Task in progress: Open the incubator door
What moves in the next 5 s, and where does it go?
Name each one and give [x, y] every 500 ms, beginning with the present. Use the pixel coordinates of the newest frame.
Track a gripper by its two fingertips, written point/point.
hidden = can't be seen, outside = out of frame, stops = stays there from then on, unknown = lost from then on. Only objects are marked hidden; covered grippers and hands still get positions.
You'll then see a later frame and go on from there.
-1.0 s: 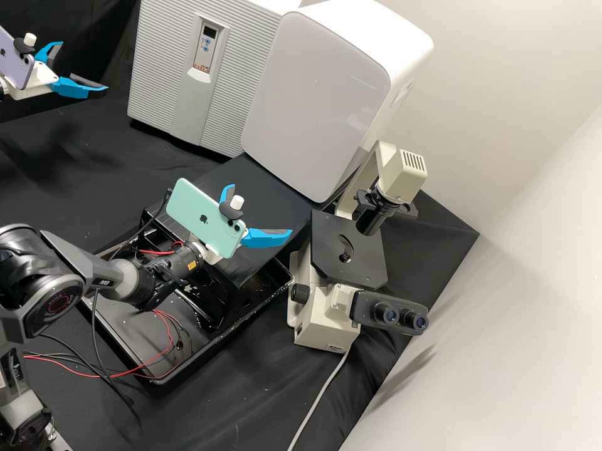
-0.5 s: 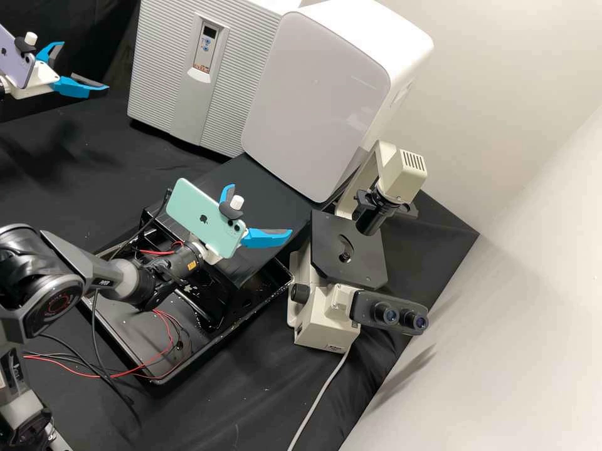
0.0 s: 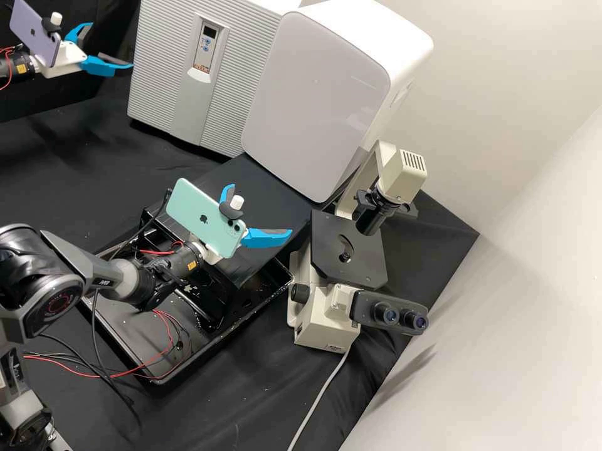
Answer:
left gripper: [92, 23]/[133, 65] [123, 10]/[158, 50] [137, 27]/[171, 66] [140, 28]/[173, 67] [140, 25]/[173, 66] [139, 28]/[171, 68] [140, 29]/[171, 64] [142, 31]/[167, 58] [144, 33]/[163, 52] stops

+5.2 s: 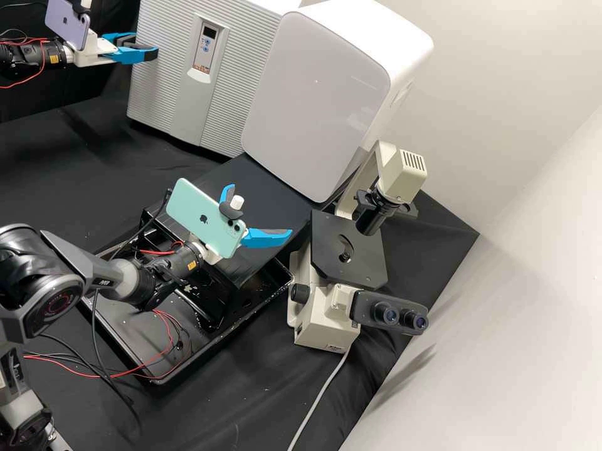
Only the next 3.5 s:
ribbed gray incubator door: [200, 71] [199, 73] [197, 76] [197, 81] [215, 96] [222, 100] stops
left gripper: [143, 36]/[158, 50] [141, 39]/[154, 52] [138, 47]/[148, 58] [137, 61]/[142, 70] [143, 117]/[143, 129] [129, 114]/[132, 130] [109, 95]/[118, 112] [93, 80]/[106, 98]

